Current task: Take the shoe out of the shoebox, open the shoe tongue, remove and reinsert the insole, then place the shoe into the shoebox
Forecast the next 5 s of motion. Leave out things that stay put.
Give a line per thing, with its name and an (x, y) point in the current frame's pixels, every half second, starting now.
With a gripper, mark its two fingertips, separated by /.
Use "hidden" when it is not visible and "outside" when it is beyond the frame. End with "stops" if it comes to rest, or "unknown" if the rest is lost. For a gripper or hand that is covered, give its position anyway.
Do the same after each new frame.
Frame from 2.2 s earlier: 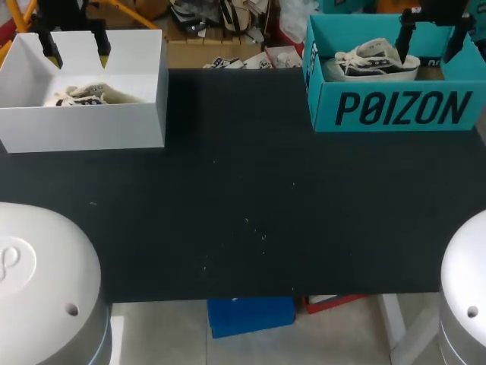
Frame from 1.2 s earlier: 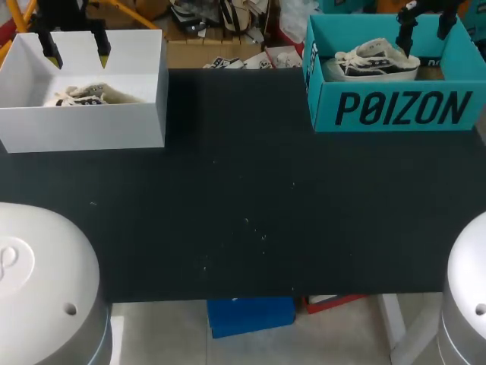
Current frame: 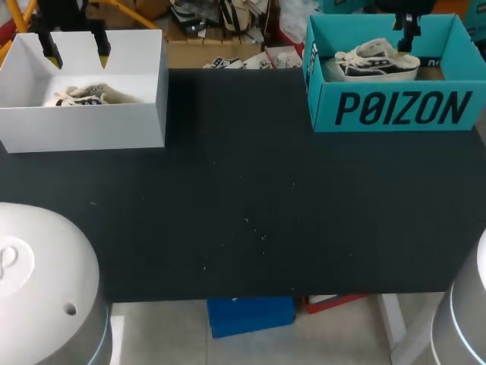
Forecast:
black and cream canvas sneaker: (373, 64) (373, 64) (373, 64) (373, 64) (373, 64) (374, 62) (378, 57) (390, 43) (391, 26) (368, 31) (318, 70)
robot's right gripper: (398, 55)/(397, 31) (390, 56)/(389, 44) (385, 65)/(385, 55) (382, 76)/(381, 66) (379, 83)/(378, 76) (376, 77)/(376, 77) (384, 67)/(384, 66) (399, 51)/(399, 51) (400, 31)/(400, 31) (375, 39)/(375, 38) (319, 82)/(319, 81)

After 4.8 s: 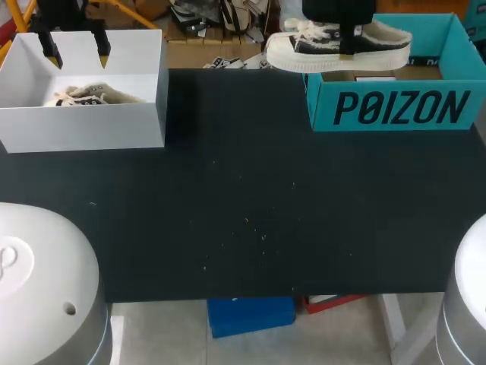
black and cream canvas sneaker: (340, 47) (285, 104) (255, 148) (242, 174) (239, 191) stops
robot's right gripper: (344, 58)/(344, 58) (289, 118)/(289, 118) (259, 163)/(259, 162) (249, 188)/(249, 187) (247, 204)/(247, 203) (248, 207)/(248, 206) (243, 214)/(245, 191) (252, 205)/(252, 167) (295, 196)/(289, 159) (305, 197)/(298, 160) (305, 197)/(299, 160)

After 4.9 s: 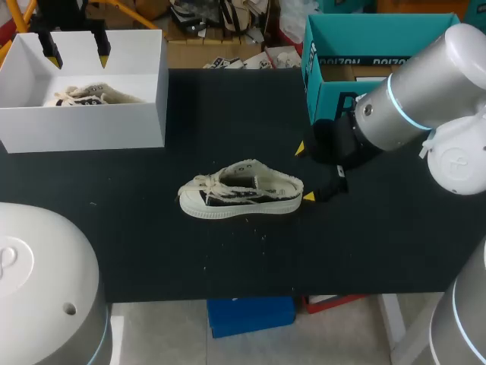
robot's left gripper: (62, 65)/(101, 65) (62, 65)/(101, 65) (62, 65)/(101, 65) (62, 65)/(101, 65) (62, 65)/(101, 65) (62, 65)/(101, 65) (62, 65)/(101, 65) (62, 65)/(101, 65) (78, 73)/(120, 73) (90, 86)/(133, 89) (130, 92)/(171, 95)
robot's right gripper: (305, 197)/(299, 160) (303, 206)/(298, 168) (303, 206)/(300, 170) (299, 200)/(296, 167) (294, 205)/(292, 174) (286, 208)/(283, 178) (279, 210)/(276, 180) (277, 209)/(274, 184) stops

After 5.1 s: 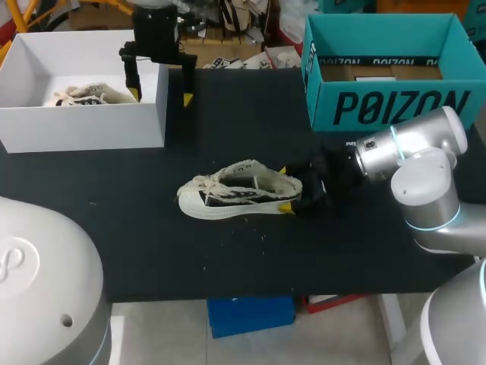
robot's left gripper: (141, 99)/(182, 104) (167, 118)/(208, 124) (178, 134)/(219, 140) (182, 135)/(222, 142) (206, 157)/(246, 165) (224, 168)/(262, 180) (230, 175)/(265, 188) (224, 178)/(256, 193) (238, 185)/(245, 189) (243, 181)/(244, 181) (232, 165)/(232, 165)

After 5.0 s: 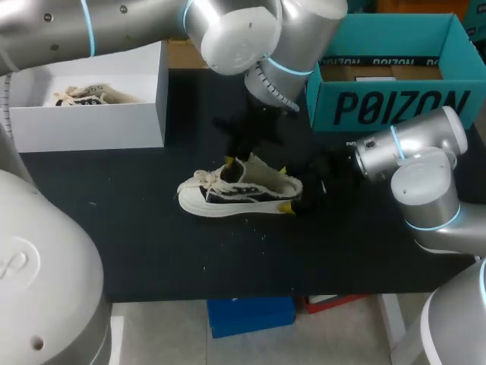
robot's left gripper: (230, 164)/(231, 165) (209, 168)/(210, 168) (196, 179)/(197, 180) (193, 185)/(194, 185) (188, 169)/(214, 180) (205, 154)/(220, 168) (225, 164)/(225, 164) (230, 160)/(230, 160) (231, 162)/(231, 162) (238, 169)/(238, 169) (247, 173)/(247, 173)

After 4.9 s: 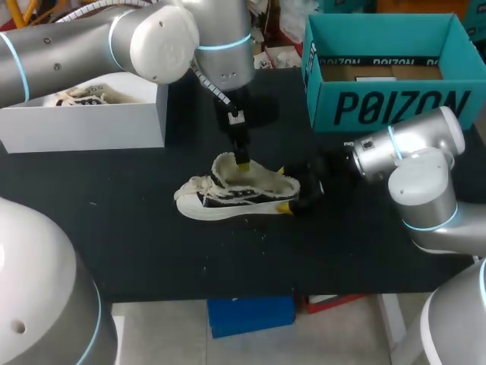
robot's left gripper: (246, 173)/(246, 173) (250, 173)/(250, 173) (250, 179)/(250, 179) (252, 189)/(252, 189) (253, 198)/(253, 198) (253, 205)/(253, 205) (253, 208)/(253, 208) (251, 203)/(254, 210) (249, 202)/(252, 209) (245, 202)/(247, 211) (243, 197)/(245, 205)

